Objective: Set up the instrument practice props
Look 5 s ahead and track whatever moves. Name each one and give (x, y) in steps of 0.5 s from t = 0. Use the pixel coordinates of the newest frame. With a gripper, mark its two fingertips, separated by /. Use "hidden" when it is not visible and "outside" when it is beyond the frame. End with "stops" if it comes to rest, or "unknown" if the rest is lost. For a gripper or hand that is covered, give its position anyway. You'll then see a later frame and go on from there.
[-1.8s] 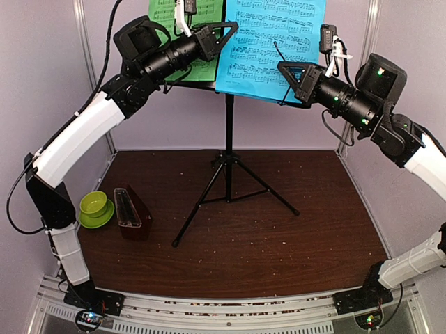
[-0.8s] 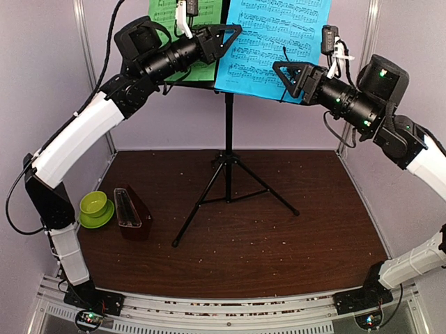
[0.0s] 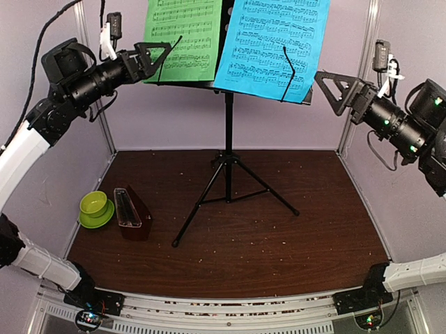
red-brown metronome: (134, 214) (134, 214) (134, 214) (148, 213) (171, 211) (197, 211) (220, 219) (241, 226) (245, 232) stops
clear plastic metronome cover: (127, 208) (127, 208) (127, 208) (138, 208) (157, 207) (179, 207) (204, 214) (229, 221) (236, 225) stops
robot's left gripper: (151, 53)/(171, 47) (115, 151)/(140, 144) (113, 198)/(139, 195) (124, 196)/(138, 195) (130, 193)/(143, 197) (185, 181)/(192, 193) (229, 196)/(235, 209) (246, 203)/(251, 217) (250, 204)/(254, 224) (225, 196)/(233, 224) (237, 201)/(242, 223)
robot's right gripper: (317, 74)/(335, 78) (318, 156)/(342, 157) (306, 206)/(331, 207) (302, 209)/(326, 210) (288, 207)/(311, 204) (281, 199)/(303, 196) (280, 201)/(301, 197) (277, 205)/(298, 202) (272, 208)/(292, 204) (262, 203)/(282, 200) (249, 206)/(268, 205)

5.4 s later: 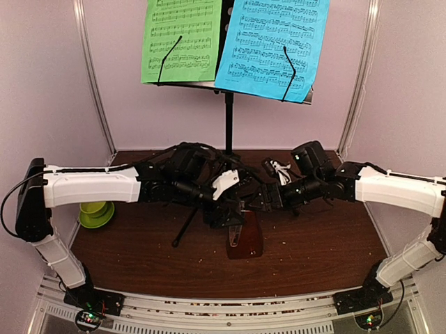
clear plastic metronome cover: (236, 226) (237, 225) (238, 223) (238, 223) (238, 223) (238, 223) (233, 223) (199, 225) (166, 226) (153, 226) (154, 226)
robot's left gripper: (241, 203)/(245, 222) (240, 204)/(242, 214) (237, 204)/(240, 220) (248, 199)/(250, 215) (248, 201)/(248, 212) (245, 202)/(246, 211) (235, 201)/(236, 211) (203, 194)/(206, 202) (157, 204)/(165, 207) (150, 201)/(160, 203) (144, 194)/(160, 197)

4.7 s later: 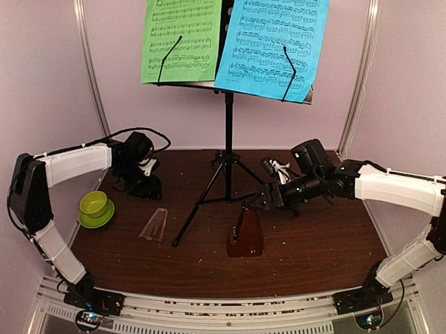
red-brown metronome: (246, 232) (246, 232) (246, 232) (245, 233) (238, 234) (234, 233) (238, 230) stops
robot's left gripper: (145, 197)/(161, 199) (144, 184)/(158, 188) (176, 202)/(181, 211) (188, 218)/(191, 225) (202, 240)/(203, 246) (210, 244)/(211, 248) (233, 254)/(233, 257) (221, 232)/(226, 246) (201, 221)/(207, 231) (209, 203)/(221, 226) (229, 198)/(246, 218)
robot's right gripper: (249, 206)/(263, 206) (253, 206)/(270, 205) (272, 227)/(285, 227) (265, 233)/(273, 233) (244, 221)/(251, 221) (250, 214)/(257, 215) (261, 214)/(272, 215) (258, 181)/(281, 187) (254, 203)/(279, 212) (271, 229)/(291, 234) (274, 230)/(293, 233)

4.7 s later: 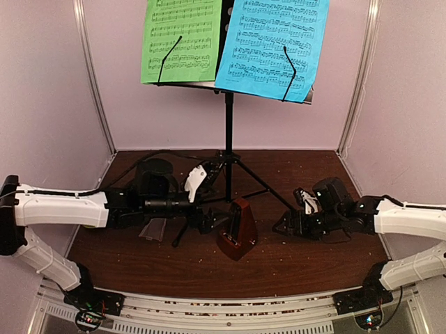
red-brown metronome: (238, 230) (238, 230) (237, 231) (229, 211) (224, 192) (227, 194) (227, 193) (229, 192) (229, 189) stops
robot's left gripper: (218, 193)/(233, 216) (234, 200)/(254, 219) (241, 206)/(253, 219) (231, 186)/(243, 204) (227, 163)/(240, 182) (230, 165)/(243, 185) (231, 164)/(244, 184) (233, 163)/(245, 184) (234, 161)/(246, 182) (232, 156)/(245, 177) (234, 153)/(247, 174)
robot's right gripper: (273, 229)/(292, 233) (273, 227)/(291, 230) (270, 222)/(287, 223) (267, 219)/(277, 218) (246, 220)/(252, 218) (237, 213)/(241, 211) (238, 215)/(242, 213) (239, 216)/(244, 214) (239, 209)/(241, 208) (240, 201)/(240, 201) (243, 197)/(243, 198)

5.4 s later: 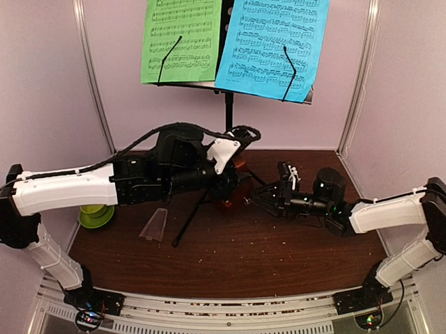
red-brown metronome: (233, 188) (238, 205) (242, 216) (242, 219) (243, 219) (251, 223) (262, 228) (270, 229) (270, 229) (265, 232) (261, 234)
robot's left gripper: (235, 158)/(249, 175) (242, 179)/(256, 191) (242, 192)/(257, 202) (232, 198)/(256, 210) (226, 207)/(244, 222) (233, 217)/(248, 233) (250, 235)/(263, 254) (239, 228)/(255, 248) (215, 215)/(235, 231) (213, 218)/(232, 238) (220, 229)/(232, 253)
robot's right gripper: (251, 192)/(253, 200) (269, 211)/(280, 214) (272, 215)/(283, 217) (269, 215)/(281, 215) (270, 216)/(282, 217) (272, 217)/(284, 218) (275, 201)/(292, 206) (273, 193)/(296, 198) (264, 207)/(287, 207) (266, 207)/(282, 206) (263, 211)/(278, 209)

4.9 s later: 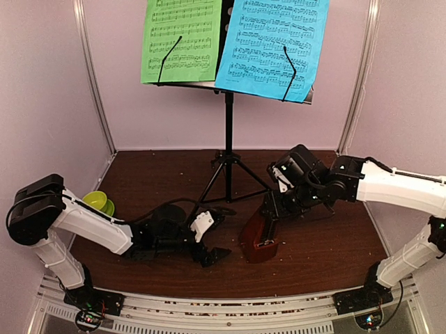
red-brown metronome: (261, 235) (261, 234) (261, 234) (262, 234) (261, 233) (262, 231) (263, 229) (264, 227) (262, 224) (259, 222) (258, 222)
robot's left gripper: (217, 228)/(230, 252) (236, 235)/(247, 258) (241, 241)/(250, 260) (243, 243)/(250, 257) (242, 241)/(251, 258) (244, 238)/(255, 256) (243, 238)/(253, 252) (229, 233)/(245, 253) (215, 218)/(235, 238) (211, 216)/(231, 236) (202, 202)/(223, 223)
robot's right gripper: (262, 211)/(277, 209) (264, 210)/(280, 208) (264, 209)/(279, 209) (264, 209)/(279, 208) (264, 209)/(280, 208) (266, 206)/(281, 207) (266, 206)/(281, 207) (266, 204)/(282, 205) (262, 197)/(278, 198) (250, 197)/(276, 200) (257, 178)/(285, 181)

